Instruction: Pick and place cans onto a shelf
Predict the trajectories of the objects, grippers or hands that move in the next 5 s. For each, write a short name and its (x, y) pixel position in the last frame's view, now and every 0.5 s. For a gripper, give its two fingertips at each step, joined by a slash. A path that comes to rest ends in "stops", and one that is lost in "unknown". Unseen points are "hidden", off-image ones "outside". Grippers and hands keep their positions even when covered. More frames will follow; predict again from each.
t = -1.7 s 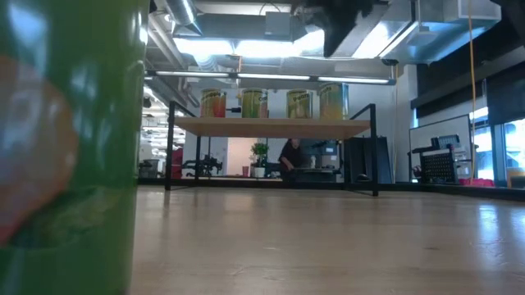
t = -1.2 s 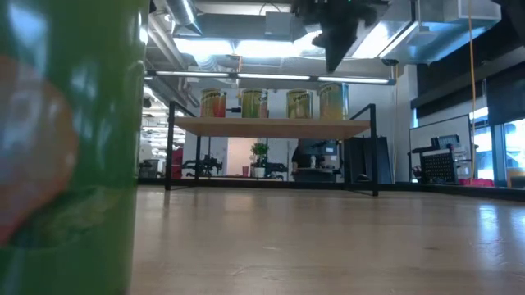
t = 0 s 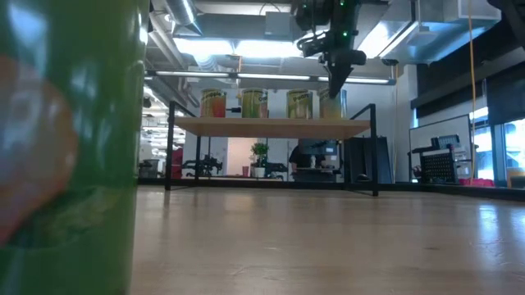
green pears can: (49, 143) (49, 143) (49, 143) (49, 143) (49, 143) (49, 143) (49, 143) (49, 143) (53, 136) (45, 125) (33, 113)
robot's left gripper: (153, 30)/(153, 30) (148, 31)/(148, 31) (114, 9)/(114, 8) outside outside outside outside outside outside (59, 4)/outside (78, 21)/(77, 20)
robot's right gripper: (332, 97)/(332, 97) (328, 88)/(328, 88) (322, 33)/(322, 33) outside outside outside outside stops

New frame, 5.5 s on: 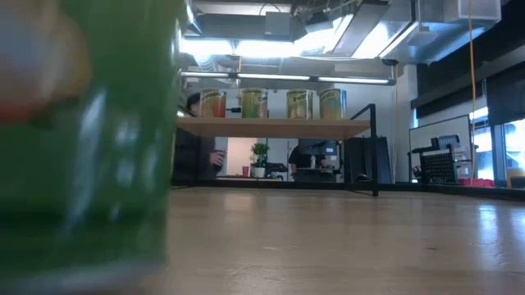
green pears can: (72, 105) (136, 66) (200, 27) (233, 14) (222, 42) (211, 70) (210, 84) (210, 93) stops
robot's left gripper: (137, 20)/(137, 20) outside outside outside (217, 26)/(217, 26) (209, 53)/(209, 53) (208, 77)/(208, 77) (204, 80)/(205, 80) (201, 80)/(203, 79) (193, 36)/(195, 34) (211, 35)/(211, 35)

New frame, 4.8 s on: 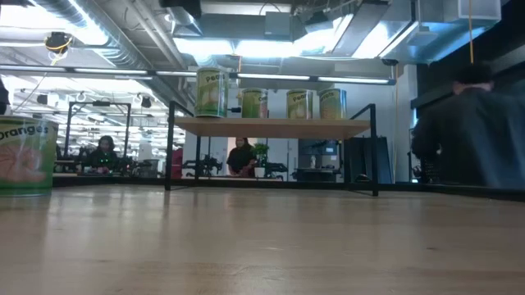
robot's left gripper: (200, 19)/(200, 19) (219, 62)/(219, 62) (219, 76)/(219, 76) (214, 57)/(214, 57) (166, 8)/(166, 8) (63, 43)/(63, 43) (36, 68)/(41, 67) (42, 105)/(48, 104) (41, 112)/(46, 112) (46, 114)/(51, 114) (50, 115)/(54, 115)

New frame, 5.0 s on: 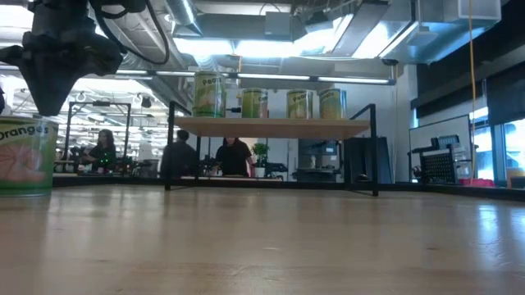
green oranges can: (21, 157) (21, 157) (19, 157) (22, 157) (86, 127) (130, 132) (167, 146) (196, 158) stops
robot's left gripper: (50, 115)/(54, 115) (52, 116)/(57, 115) (43, 127)/(48, 128) (39, 125)/(39, 125) (100, 79)/(100, 79) (193, 77)/(193, 77) (206, 113)/(206, 113) (203, 111)/(204, 110) (226, 86)/(227, 84) outside outside

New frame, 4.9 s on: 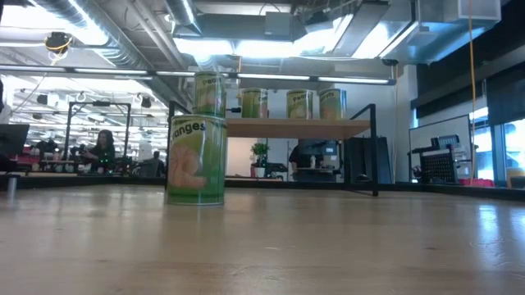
robot's right gripper: outside outside outside/(273, 0) (241, 78)/(232, 79) (220, 87)/(211, 85) (218, 110)/(209, 108) (214, 115)/(206, 113) (220, 116)/(212, 116) (216, 112)/(209, 111) (216, 123)/(208, 123) (207, 127)/(206, 126)

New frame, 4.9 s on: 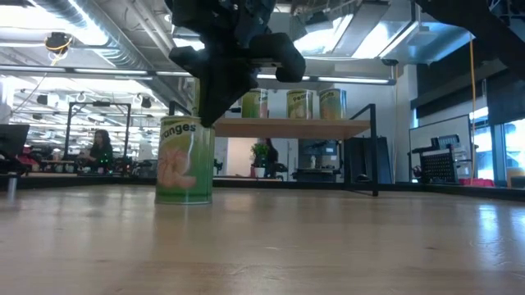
green oranges can: (185, 160) (209, 127) (233, 94) (253, 68) (257, 71) (258, 81) (258, 94) (255, 92) stops
robot's right gripper: (207, 126)/(206, 126) (211, 126)/(211, 126) (241, 83)/(241, 83) (269, 29)/(269, 29) (267, 40)/(267, 40) (265, 59)/(265, 59) (266, 73)/(266, 73) (261, 71)/(260, 71) (259, 70)/(259, 70) (256, 68)/(255, 68) (251, 31)/(250, 31)

